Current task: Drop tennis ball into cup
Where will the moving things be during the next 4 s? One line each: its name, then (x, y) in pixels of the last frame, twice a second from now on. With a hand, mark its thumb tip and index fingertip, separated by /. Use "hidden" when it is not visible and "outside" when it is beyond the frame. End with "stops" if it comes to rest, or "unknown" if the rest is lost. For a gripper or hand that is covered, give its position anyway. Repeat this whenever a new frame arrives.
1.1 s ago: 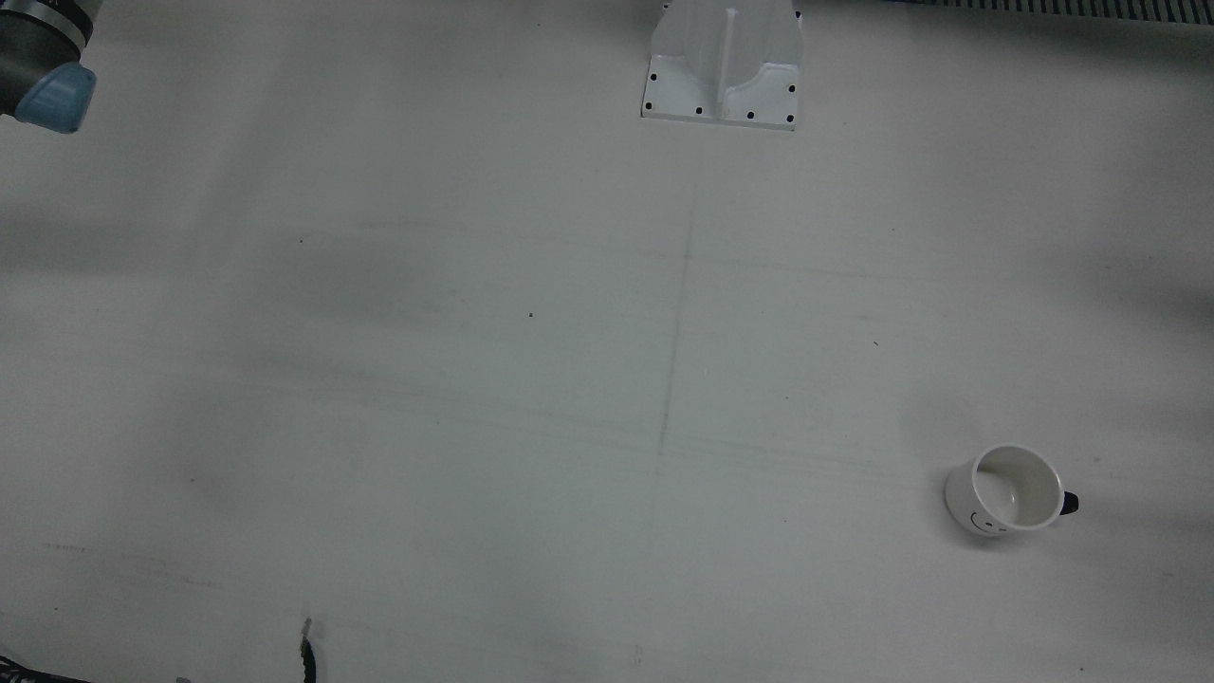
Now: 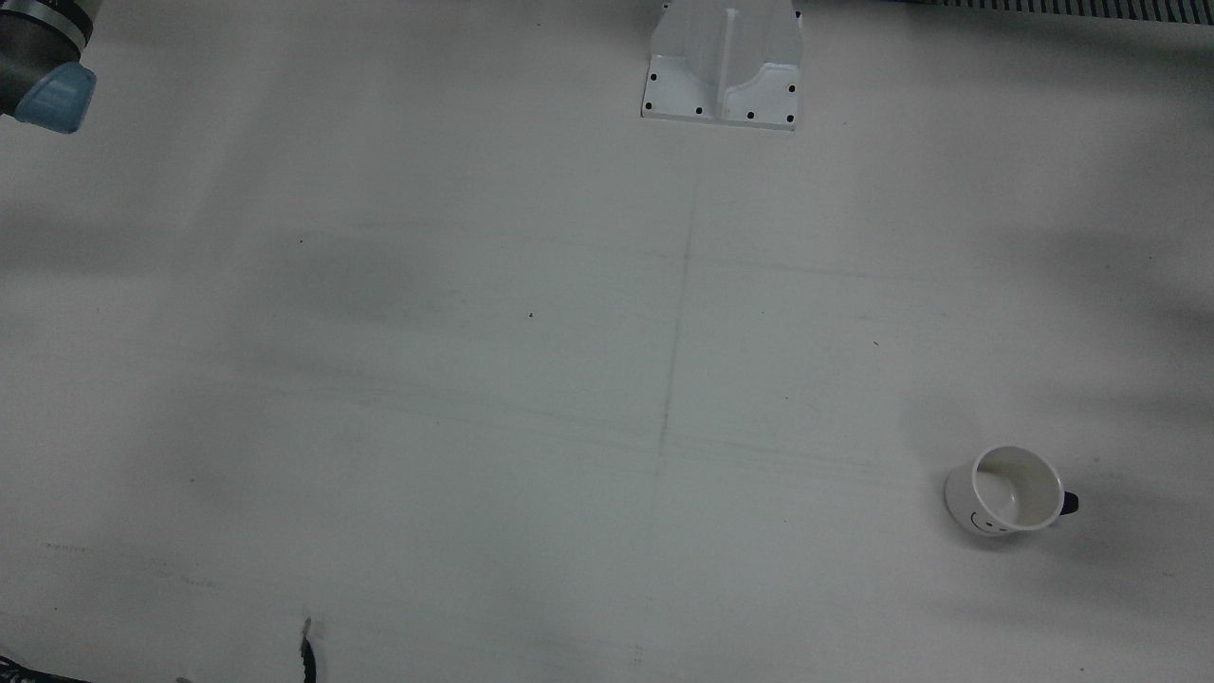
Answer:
yellow tennis ball: hidden (1075, 455) (1048, 463) (1025, 475) (1007, 488) (997, 498) (989, 507) stops
five-fingered robot hand: outside (1007, 368)/(977, 518) (987, 379)/(960, 519) (988, 385)/(969, 531) (1002, 388)/(995, 548) (1032, 386)/(1041, 561) (1068, 382)/(1092, 573) outside outside

